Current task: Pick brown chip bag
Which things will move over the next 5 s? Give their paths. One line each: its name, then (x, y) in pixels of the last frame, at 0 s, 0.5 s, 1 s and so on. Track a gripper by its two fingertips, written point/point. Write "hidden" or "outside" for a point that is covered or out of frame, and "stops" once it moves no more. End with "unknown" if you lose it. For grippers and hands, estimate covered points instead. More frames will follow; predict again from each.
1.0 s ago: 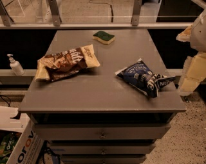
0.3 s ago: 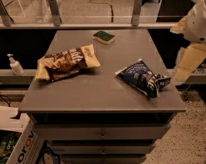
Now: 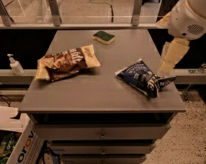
robot gripper: (161, 75)/(157, 25) (137, 72)/(131, 27) (118, 78)/(108, 33) (126, 75)/(118, 30) (124, 76)/(118, 31) (113, 78)/(112, 34) (102, 77)/(103, 36) (93, 75)/(95, 38) (86, 74)/(89, 40) (80, 69)/(82, 47) (77, 64)/(79, 52)

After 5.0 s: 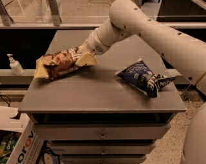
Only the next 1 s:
brown chip bag: (65, 62) (66, 60) (64, 57)
robot gripper: (77, 64)/(79, 52) (77, 56)/(79, 50) (76, 50)/(78, 45)

